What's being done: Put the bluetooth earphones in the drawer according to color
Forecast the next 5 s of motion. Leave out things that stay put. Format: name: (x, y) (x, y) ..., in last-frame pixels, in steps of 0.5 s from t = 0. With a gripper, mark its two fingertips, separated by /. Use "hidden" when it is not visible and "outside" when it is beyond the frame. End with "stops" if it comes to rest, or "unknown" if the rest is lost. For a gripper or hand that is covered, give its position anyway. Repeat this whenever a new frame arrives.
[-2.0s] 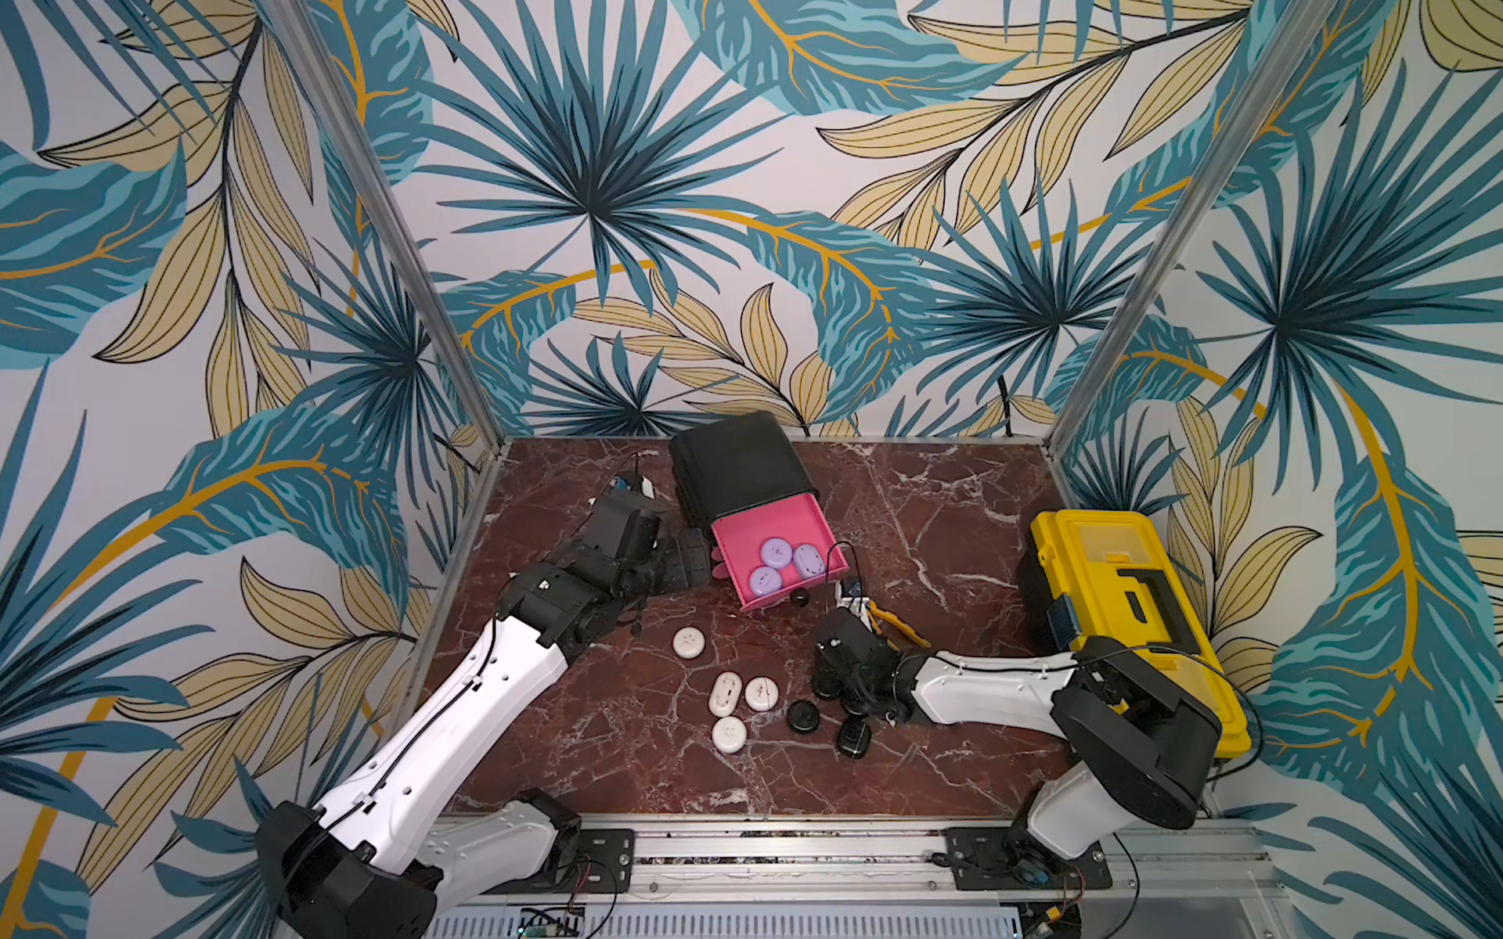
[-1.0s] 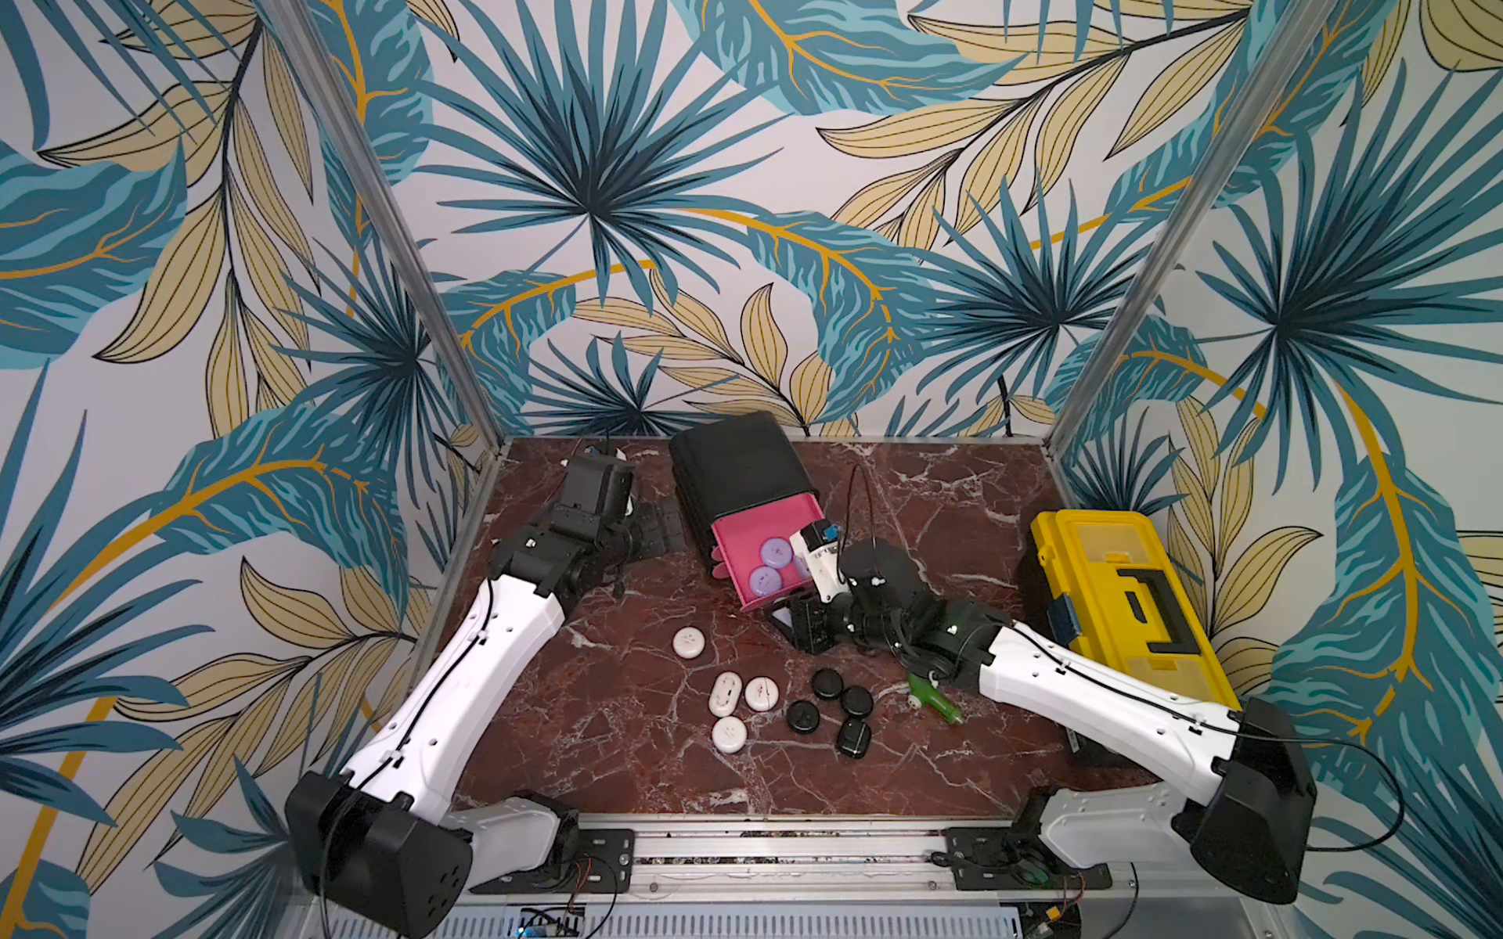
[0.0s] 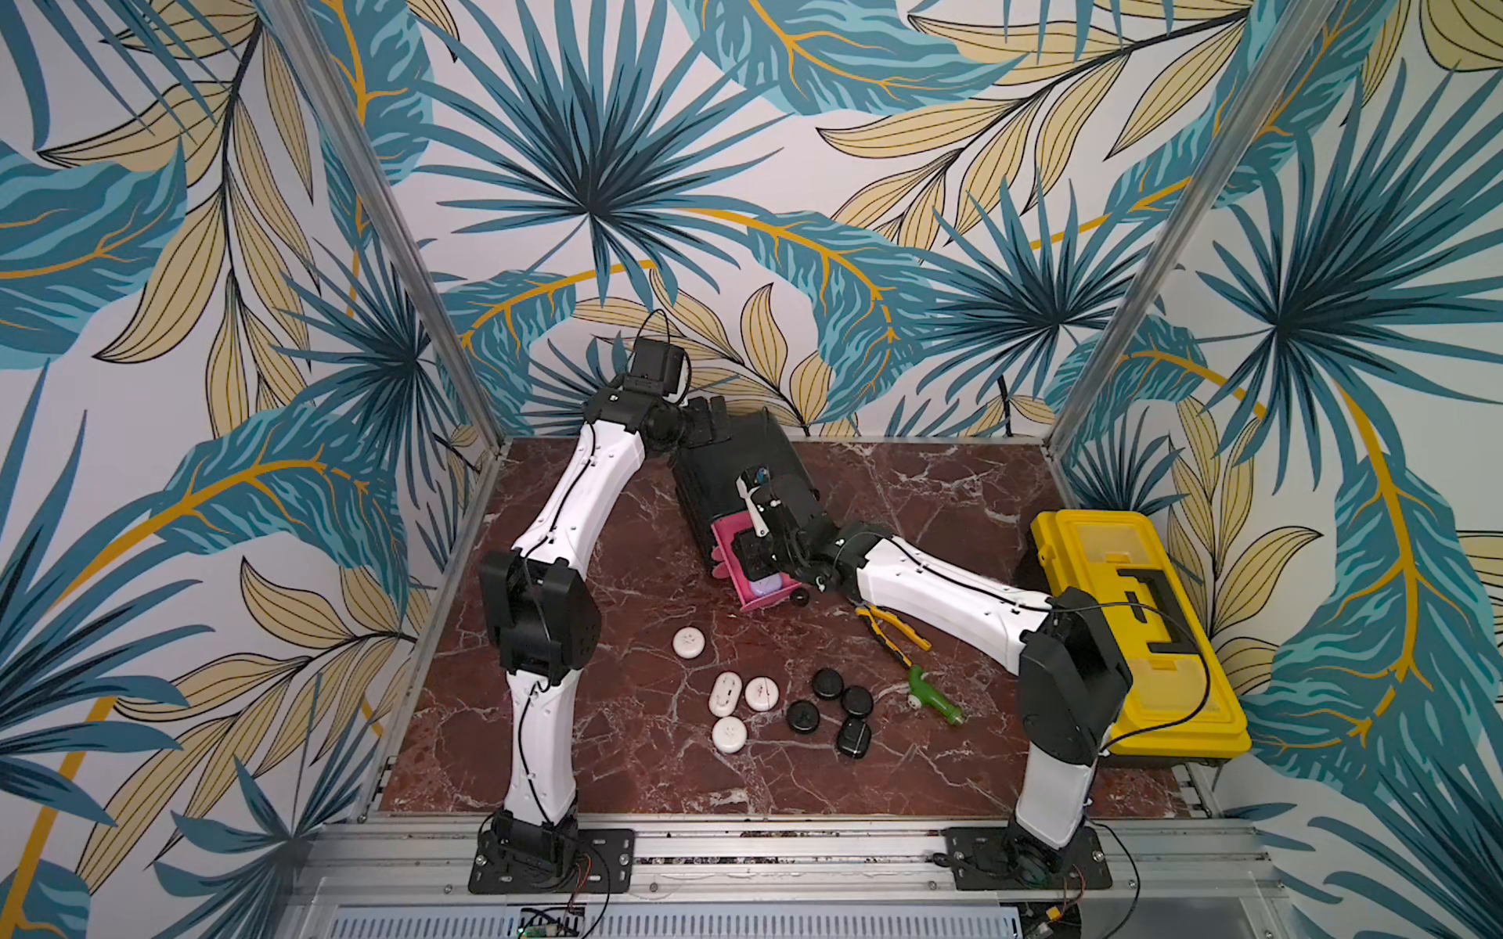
purple earphone case: hidden hidden (749, 554) (749, 554) (749, 554) (749, 554) (749, 554) (747, 547) (740, 531) (733, 521) hidden
pink drawer with black knob: (777, 552) (777, 552) (777, 552) (777, 552) (777, 552) (777, 552) (777, 552) (777, 545) (773, 533) (767, 519) (763, 511)
right gripper: (744, 568)/(733, 540) (740, 570)/(728, 538) (749, 566)/(740, 528) (796, 603)/(796, 573) (801, 603)/(805, 585) (796, 601)/(801, 585) (796, 601)/(801, 585) (798, 594)/(803, 577) (789, 570)/(794, 554) (773, 553)/(777, 536) (763, 536)/(767, 519)

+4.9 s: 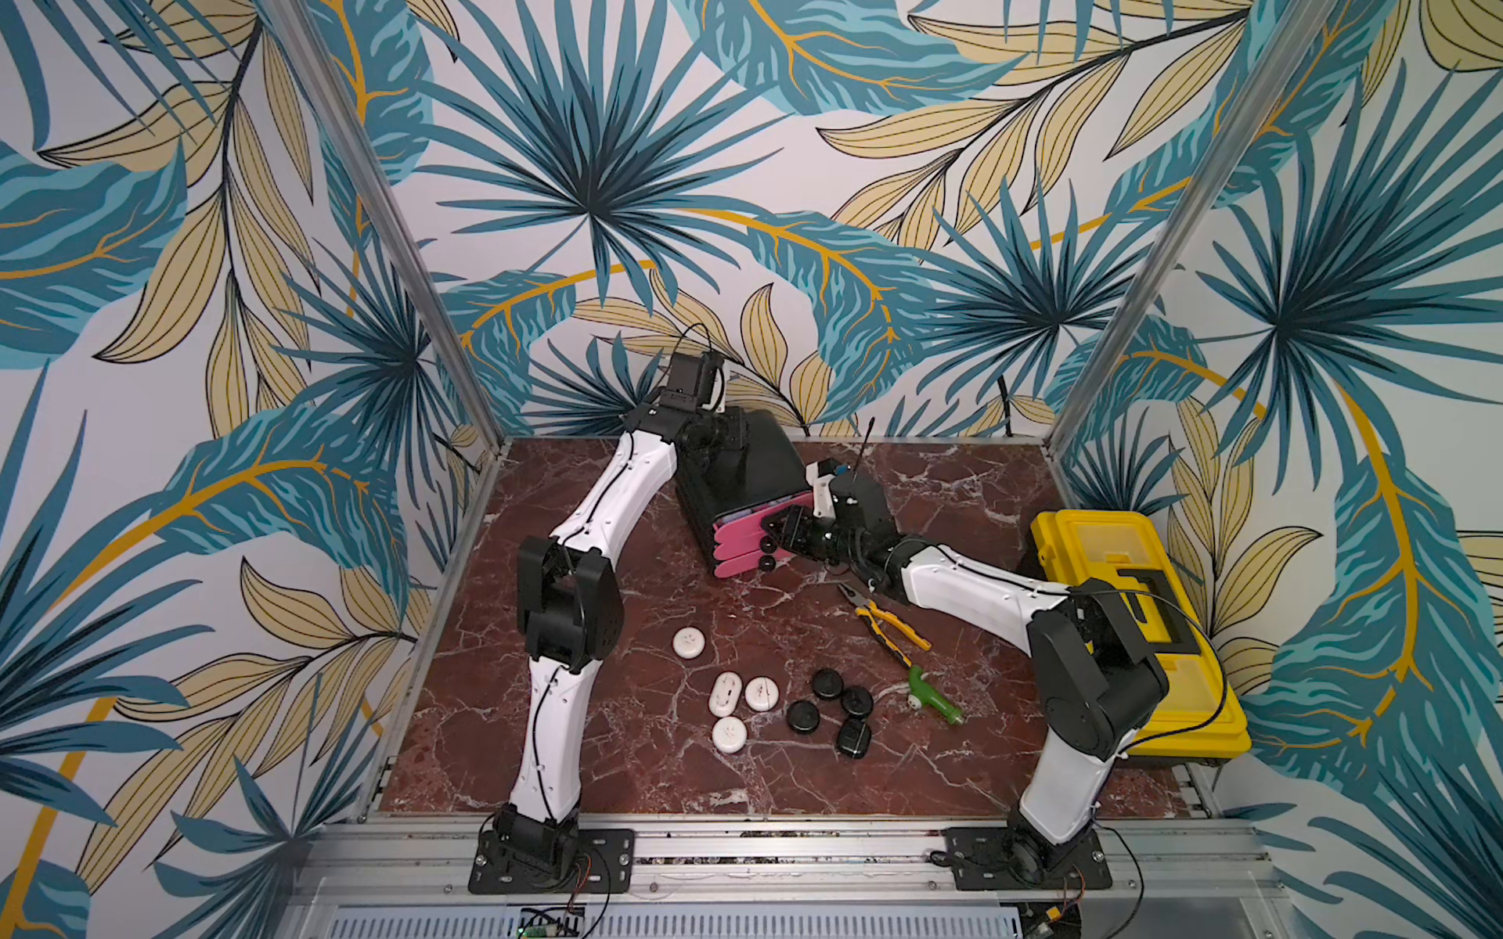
pink drawer with black knob: (761, 535) (761, 531) (761, 531) (764, 527) (766, 526) (769, 538) (777, 549) (780, 554) stops
left gripper: (744, 451)/(742, 418) (744, 451)/(742, 418) (743, 451)/(740, 418) (741, 449)/(738, 416) (740, 448)/(737, 416) (739, 448)/(736, 415) (733, 446)/(730, 413) (732, 446)/(730, 413) (728, 449)/(725, 416) (715, 464)/(710, 431) (701, 520)/(696, 487)
right gripper: (763, 538)/(768, 521) (761, 528)/(766, 512) (763, 546)/(768, 527) (765, 543)/(769, 526) (766, 539)/(770, 523) (771, 558)/(778, 543) (787, 587)/(794, 573) (795, 593)/(802, 579) (803, 600)/(809, 584) (811, 609)/(813, 581) (835, 631)/(835, 597)

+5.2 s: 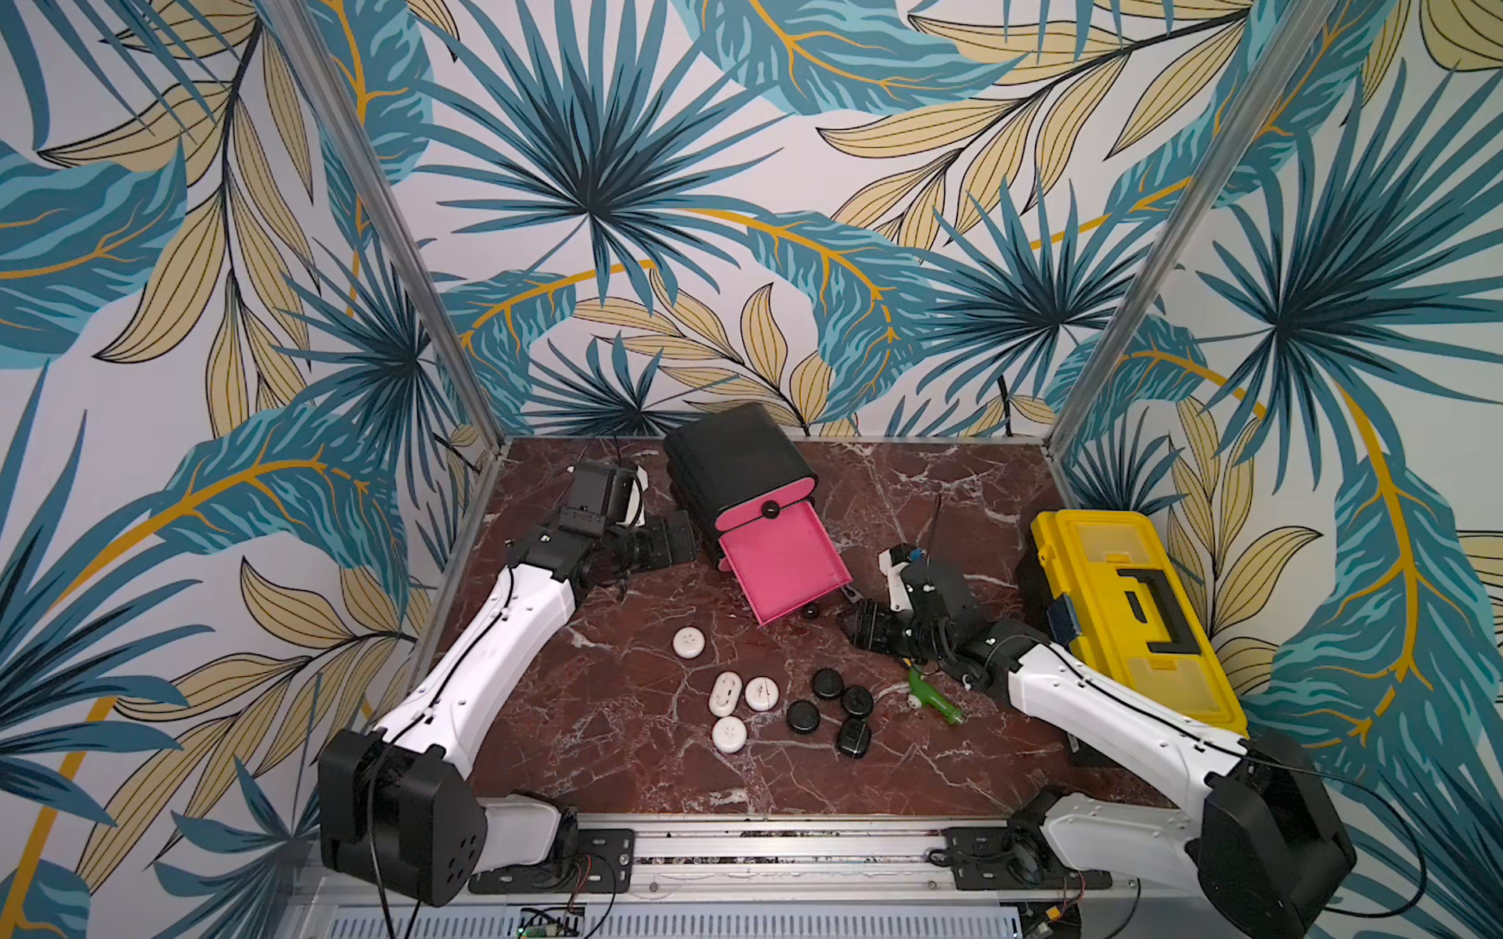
round black earphone case: (857, 700) (857, 700) (857, 700) (854, 700) (848, 659) (825, 600) (804, 571) (807, 582) stops
left gripper: (695, 554)/(690, 521) (704, 606)/(700, 572) (712, 659)/(710, 624) (714, 669)/(712, 634) (714, 669)/(712, 632) (714, 668)/(712, 630) (720, 674)/(719, 636) (746, 704)/(750, 667) (779, 737)/(792, 702) (798, 757)/(818, 725) (805, 763)/(826, 731)
right gripper: (848, 643)/(848, 608) (848, 677)/(844, 643) (848, 712)/(839, 678) (846, 715)/(837, 685) (841, 674)/(833, 645) (817, 616)/(811, 585) (794, 582)/(787, 548) (800, 579)/(794, 540) (834, 594)/(834, 553) (879, 627)/(882, 584) (897, 640)/(901, 598)

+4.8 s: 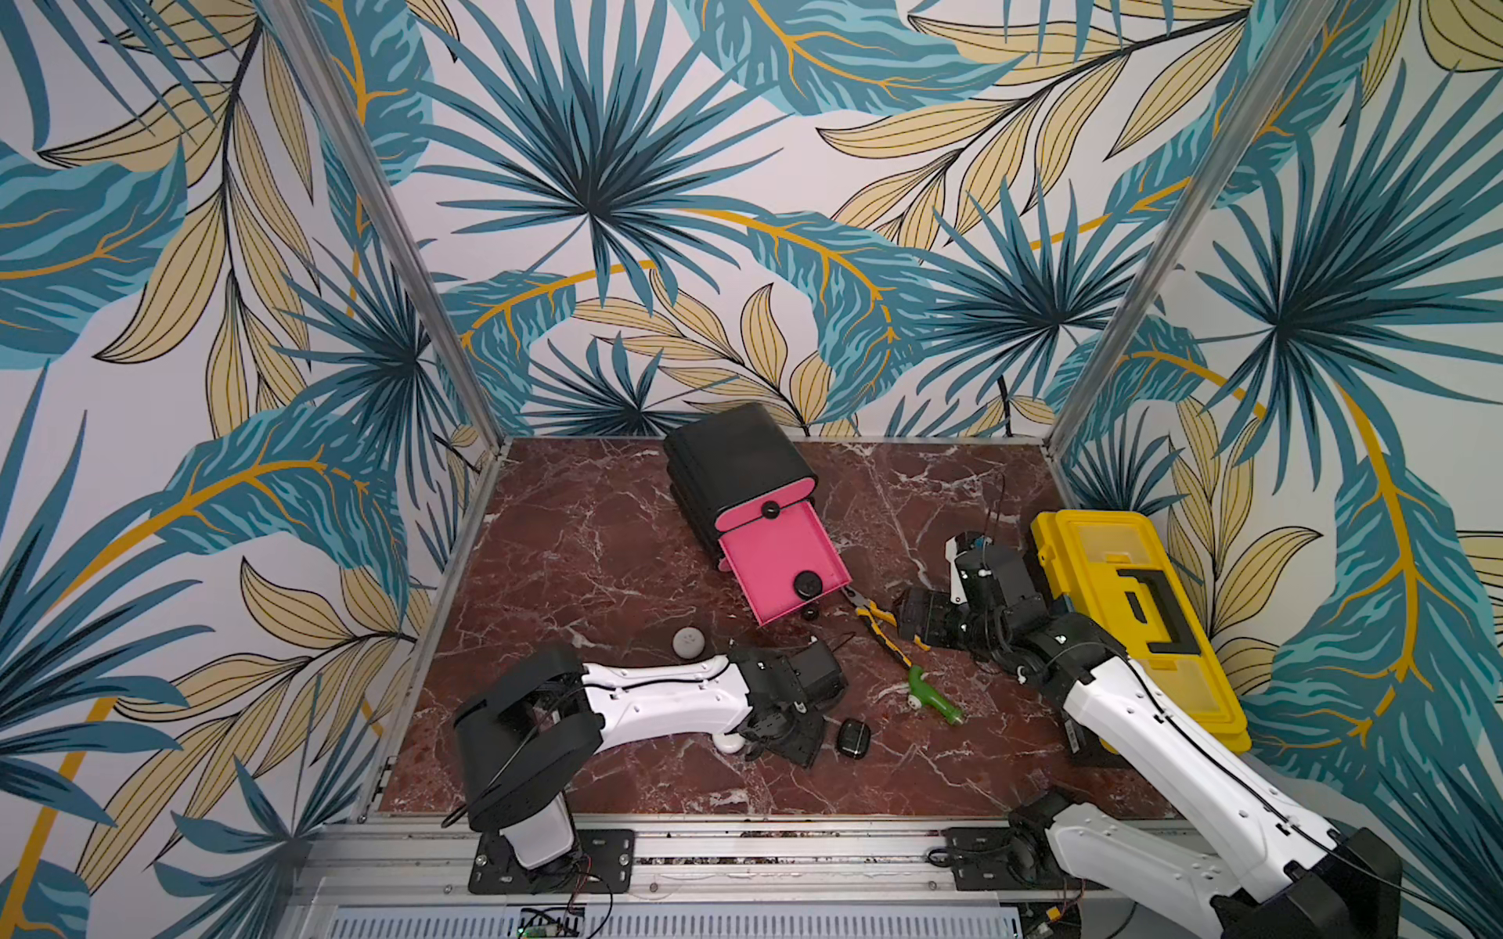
left gripper: (801, 765)/(822, 732) (810, 759)/(831, 729) (820, 754)/(841, 725) (819, 740)/(838, 717) (815, 724)/(834, 700) (800, 660)/(819, 637) (782, 597)/(801, 577) (776, 592)/(797, 575) (775, 593)/(800, 575) (781, 594)/(799, 560) (756, 613)/(767, 571)
right gripper: (897, 639)/(902, 596) (896, 642)/(901, 600) (895, 646)/(899, 603) (892, 649)/(897, 607) (890, 657)/(894, 615) (885, 668)/(890, 627) (869, 692)/(872, 653) (853, 720)/(850, 682) (844, 740)/(838, 703) (843, 755)/(834, 718) (838, 758)/(828, 721)

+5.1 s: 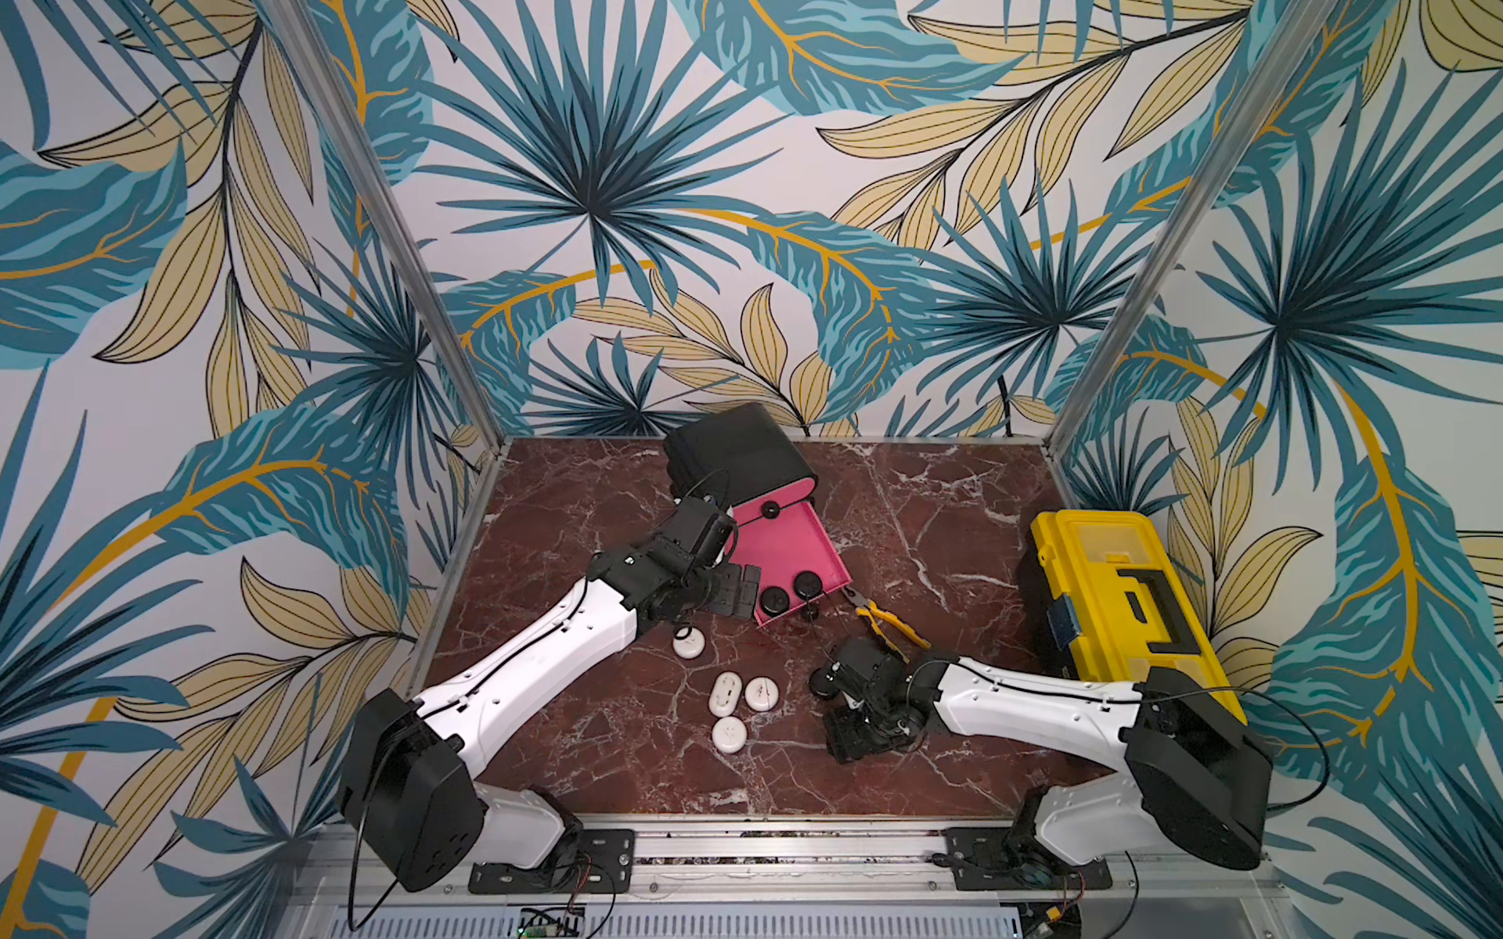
squarish black earphone case: (843, 735) (839, 730) (835, 725) (831, 721) (831, 721) hidden hidden hidden (836, 711) (828, 669) (814, 598)
left gripper: (749, 617)/(759, 575) (742, 618)/(750, 577) (734, 619)/(742, 578) (728, 621)/(735, 581) (728, 624)/(735, 585) (728, 624)/(735, 585) (728, 625)/(734, 585) (725, 627)/(729, 587) stops
right gripper: (836, 758)/(827, 721) (829, 743)/(819, 706) (821, 728)/(812, 691) (815, 722)/(805, 684) (817, 744)/(807, 707) (825, 743)/(815, 709) (827, 739)/(818, 708) (829, 735)/(820, 707) (831, 735)/(820, 707) (822, 691)/(812, 662) (806, 617)/(799, 588)

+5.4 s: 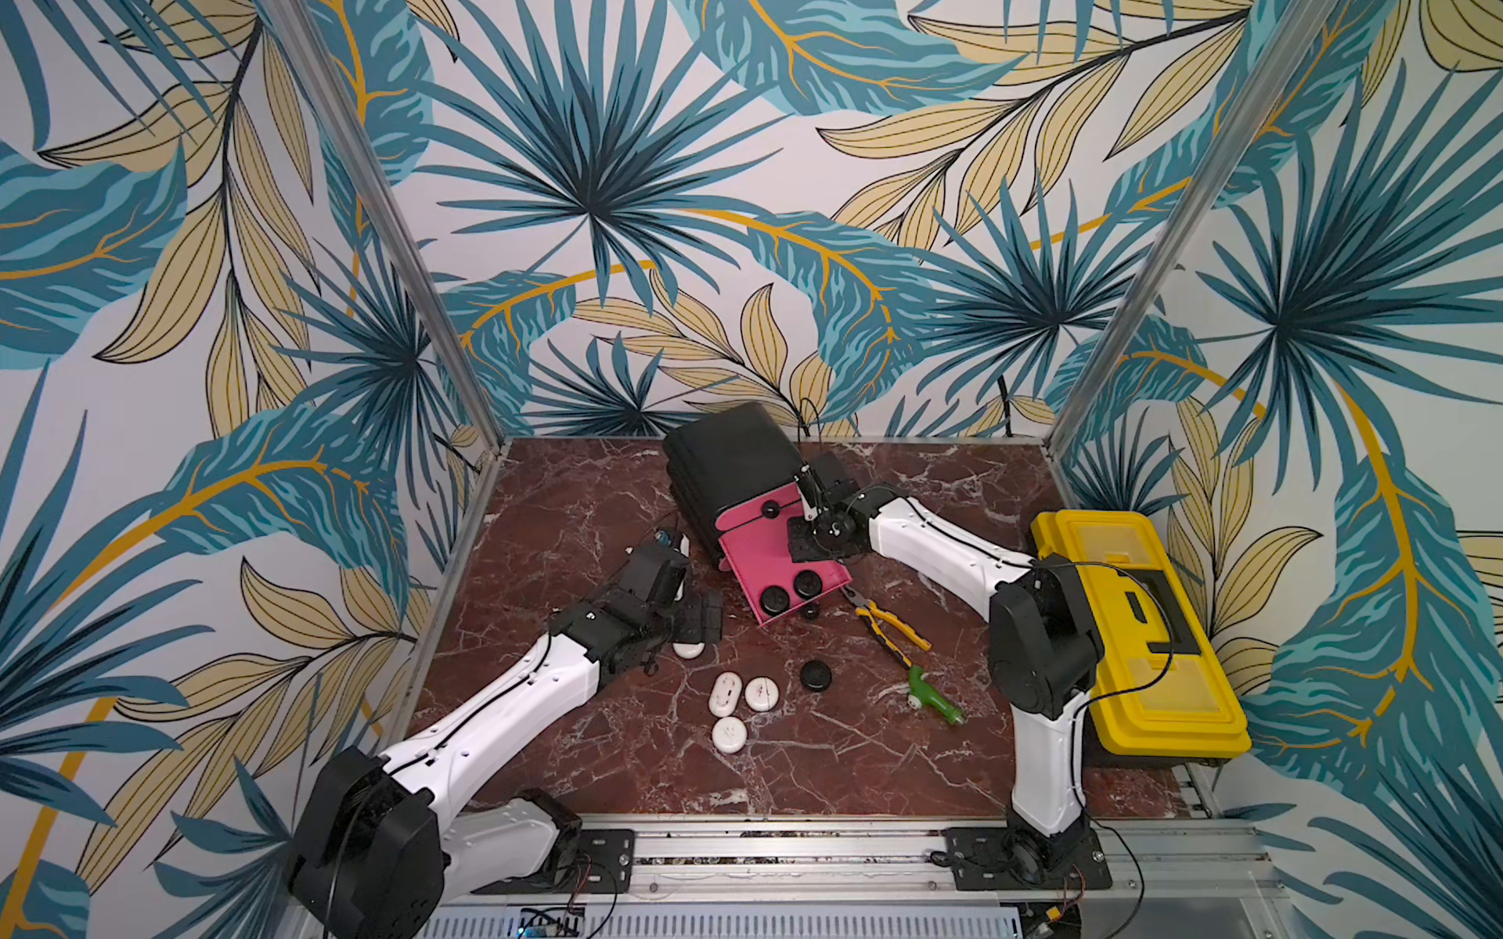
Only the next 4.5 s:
round black earphone case: (815, 676) (815, 676) (815, 676) (815, 676) (815, 676) (808, 672) (806, 669) (797, 601) (778, 567) (767, 556)
right gripper: (794, 559)/(789, 528) (796, 569)/(792, 535) (798, 580)/(795, 542) (796, 641)/(788, 604) (800, 683)/(789, 647) (801, 692)/(789, 657) (799, 688)/(789, 657) (790, 618)/(782, 585) (769, 585)/(764, 552) (756, 575)/(751, 540)

